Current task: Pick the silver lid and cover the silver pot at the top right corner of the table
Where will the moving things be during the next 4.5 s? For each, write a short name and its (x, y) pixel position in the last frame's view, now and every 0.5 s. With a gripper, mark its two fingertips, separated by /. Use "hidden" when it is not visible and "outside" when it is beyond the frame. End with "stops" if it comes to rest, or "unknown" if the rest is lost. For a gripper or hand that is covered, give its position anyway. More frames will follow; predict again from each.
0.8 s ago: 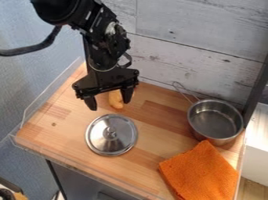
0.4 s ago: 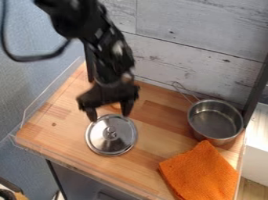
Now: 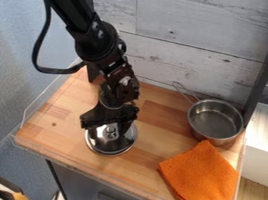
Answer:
silver lid: (111, 135) (110, 134) (110, 133) (102, 131) (113, 121) (146, 107) (190, 103) (209, 110) (213, 115) (217, 119)
black robot gripper: (94, 138)/(122, 134) (99, 136)/(118, 132) (106, 135)/(115, 133) (98, 135)/(108, 132) (109, 125)/(119, 122) (142, 110)/(153, 107) (184, 104)/(196, 102) (202, 112)/(214, 110) (206, 116)/(218, 115) (209, 121)/(222, 119)

